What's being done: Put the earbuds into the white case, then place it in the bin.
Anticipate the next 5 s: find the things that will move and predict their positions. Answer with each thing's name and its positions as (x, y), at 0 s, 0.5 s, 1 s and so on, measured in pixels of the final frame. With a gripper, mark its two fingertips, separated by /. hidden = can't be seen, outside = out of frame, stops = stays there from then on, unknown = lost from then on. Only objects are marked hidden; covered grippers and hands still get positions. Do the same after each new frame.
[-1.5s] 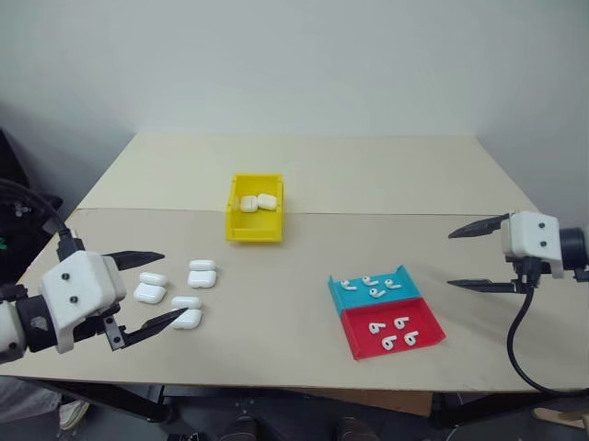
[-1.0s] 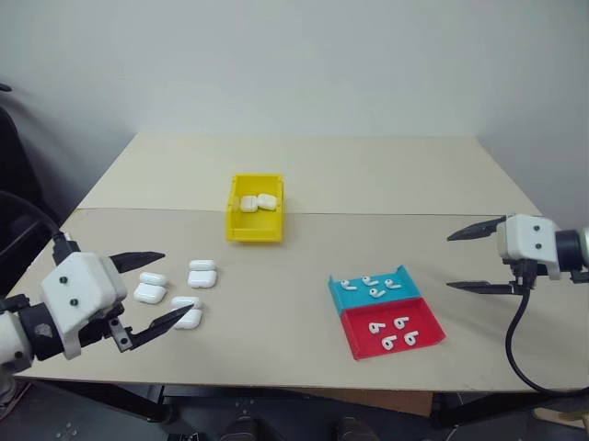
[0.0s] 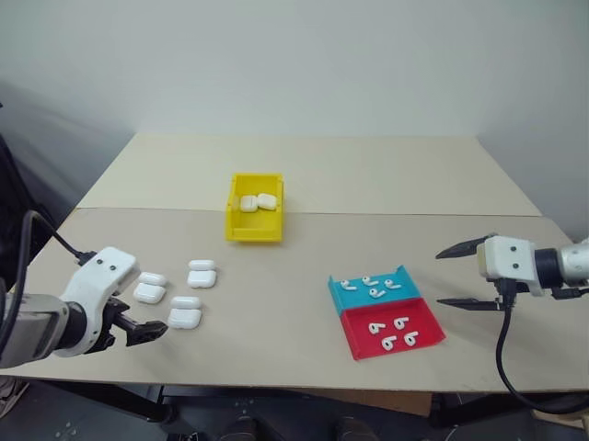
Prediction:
white earbud case: (186, 312) (189, 311) (191, 310) (193, 309) (190, 299) (219, 259) (249, 246) (260, 285) (271, 295) (273, 297) (275, 298)
left gripper: (126, 296)/(168, 326) (146, 300)/(187, 321) (165, 304)/(205, 315) (176, 309)/(209, 316) (173, 302)/(203, 308) (201, 256)/(235, 275) (236, 240)/(269, 264) (248, 275)/(278, 306) (260, 281)/(290, 319) stops
right gripper: (435, 257)/(436, 300) (435, 260)/(437, 302) (435, 262)/(437, 304) (436, 263)/(437, 305) (436, 261)/(437, 304) (437, 251)/(436, 294) (426, 247)/(430, 294) (422, 268)/(440, 318) (408, 311)/(427, 351) (406, 322)/(422, 350) (408, 331)/(419, 346)

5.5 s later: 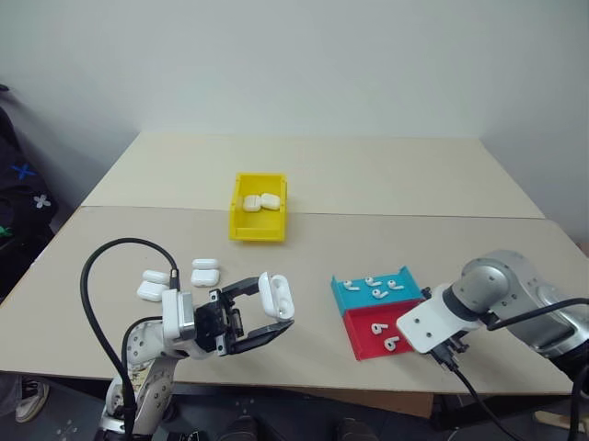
white earbud case: (276, 297) (276, 297) (278, 288) (280, 277) (282, 266) (283, 266) (286, 266) (286, 271) (279, 300) (279, 311) (281, 310)
white earbud: hidden hidden hidden hidden (351, 183) (306, 233) (293, 248) (292, 257) (284, 288) (283, 299) (284, 298)
left gripper: (264, 282)/(294, 321) (264, 282)/(294, 321) (266, 274)/(297, 314) (268, 262)/(300, 304) (271, 251)/(303, 295) (272, 250)/(305, 295) (275, 250)/(308, 296) (276, 256)/(307, 300) (269, 284)/(295, 326) (270, 294)/(294, 336) (271, 293)/(294, 335)
right gripper: (408, 332)/(418, 346) (410, 335)/(415, 344) (393, 289)/(396, 300) (371, 230)/(372, 246) (349, 172)/(349, 191) (304, 219)/(307, 241) (291, 233)/(294, 257) (299, 225)/(306, 264) (350, 247)/(359, 274) (376, 263)/(384, 282) (381, 273)/(390, 291)

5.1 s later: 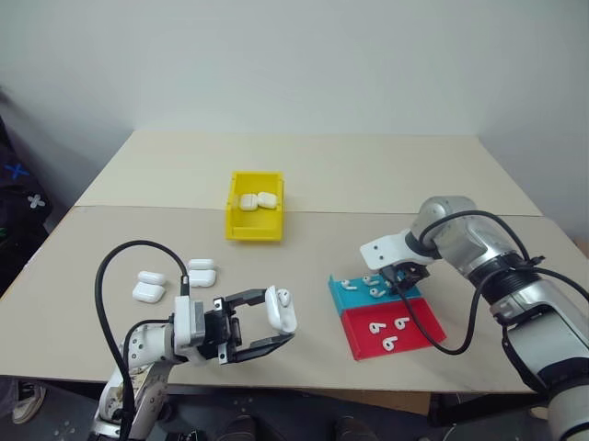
white earbud case: (281, 310) (281, 309) (282, 310) (283, 311) (283, 311) (283, 303) (283, 291) (287, 249) (298, 238) (303, 231) (305, 231)
white earbud: (284, 298) (284, 297) (285, 298) (286, 299) (286, 298) (287, 290) (287, 277) (290, 236) (302, 226) (307, 219) (310, 219)
white earbud: (392, 285) (392, 285) (392, 285) (392, 285) (392, 285) (385, 264) (373, 229) (364, 190) (329, 211) (319, 224) (316, 232)
left gripper: (271, 293)/(294, 334) (272, 292)/(295, 333) (274, 293)/(296, 335) (274, 294)/(296, 336) (274, 293)/(296, 336) (274, 286)/(297, 328) (274, 273)/(299, 316) (277, 236)/(306, 274) (288, 228)/(318, 264) (293, 220)/(323, 257) (295, 220)/(325, 257)
right gripper: (382, 275)/(390, 292) (384, 275)/(392, 292) (385, 276)/(392, 290) (386, 278)/(391, 289) (387, 279)/(391, 289) (381, 259)/(383, 269) (370, 223)/(370, 235) (363, 179)/(362, 190) (328, 201)/(326, 212) (317, 213)/(316, 224) (314, 221)/(312, 234)

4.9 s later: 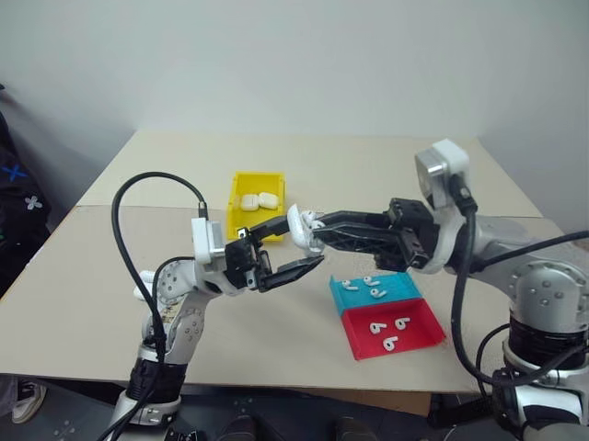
white earbud case: (305, 231) (306, 232) (308, 231) (321, 232) (327, 237) (329, 243) (333, 246) (310, 204) (261, 155) (267, 210) (268, 215)
white earbud: (309, 219) (311, 220) (312, 218) (325, 220) (330, 226) (334, 233) hidden hidden hidden hidden hidden
white earbud: (316, 231) (318, 239) (318, 238) (330, 239) (336, 245) (338, 251) hidden hidden hidden hidden hidden
left gripper: (294, 220)/(325, 257) (296, 220)/(327, 258) (298, 218)/(327, 255) (311, 220)/(340, 257) (317, 224)/(343, 262) (319, 231)/(343, 265) (324, 231)/(343, 268) (300, 192)/(326, 225) (249, 158)/(277, 164) (251, 207)/(277, 211) (246, 175)/(280, 188)
right gripper: (315, 220)/(312, 232) (313, 225)/(314, 242) (357, 193)/(355, 210) (334, 186)/(334, 189) (300, 205)/(301, 209) (294, 223)/(295, 227) (312, 220)/(314, 223) (349, 160)/(350, 164) (363, 215)/(363, 218) (363, 218)/(363, 220) (369, 232)/(370, 235)

